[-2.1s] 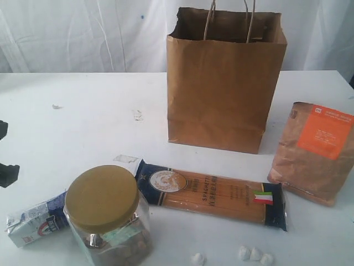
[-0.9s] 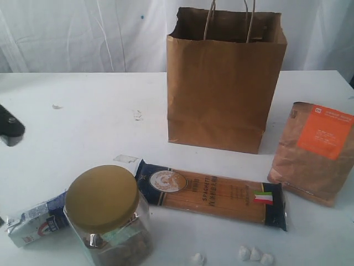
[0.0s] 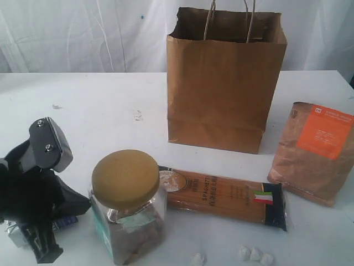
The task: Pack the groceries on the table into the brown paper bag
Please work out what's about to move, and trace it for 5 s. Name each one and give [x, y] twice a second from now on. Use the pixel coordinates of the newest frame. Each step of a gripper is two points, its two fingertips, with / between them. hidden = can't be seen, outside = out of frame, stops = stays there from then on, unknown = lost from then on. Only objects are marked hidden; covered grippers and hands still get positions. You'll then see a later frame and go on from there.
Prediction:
clear jar with gold lid: [128, 206] [125, 209] [125, 206] [121, 205] [123, 206] [120, 203] [123, 191] [112, 160] hidden hidden hidden
robot's left gripper: [89, 201]/[90, 203] [62, 234]/outside [87, 190]/[116, 234] [96, 200]/[127, 233] [97, 205]/[121, 248] [101, 201]/[125, 236] [101, 195]/[128, 225] [74, 135]/[111, 162] [61, 101]/[102, 130] outside outside

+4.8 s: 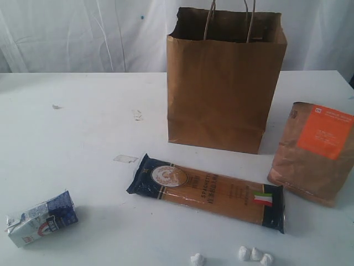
clear jar with gold lid: hidden hidden hidden hidden hidden [249, 7] [241, 18] [241, 21] [242, 24] [242, 27] [241, 27]
robot's left gripper: outside outside outside outside outside outside/[237, 23] outside/[227, 29] outside/[224, 48] outside/[222, 41] outside/[225, 39] outside/[226, 39]

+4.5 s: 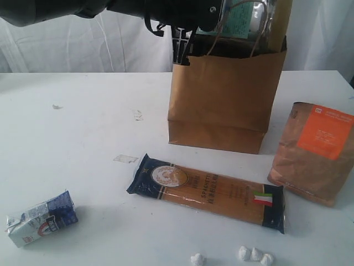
clear jar with gold lid: [242, 27] [241, 27] [239, 27] [231, 37] [202, 80] stops
robot's left gripper: outside/[225, 39] outside/[226, 39] outside/[229, 39] outside/[222, 42] outside/[223, 43] outside/[221, 23] outside outside outside stops

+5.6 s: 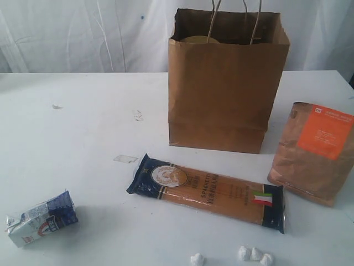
blue and white milk carton: [42, 219] [42, 219] [42, 219] [42, 219] [42, 219] [42, 219] [42, 216] [41, 202] [40, 151] hidden hidden
robot's left gripper: outside outside [57, 190]/[57, 192] [42, 167]/[48, 208] [49, 190]/[57, 236] [49, 186]/[59, 234] [49, 199]/[55, 228] [48, 188]/[54, 218] [30, 71]/[48, 105] outside outside

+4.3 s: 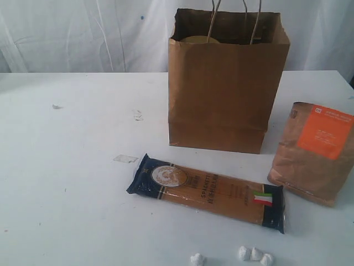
robot's left gripper: outside outside outside outside outside outside outside outside/[268, 4] outside outside outside

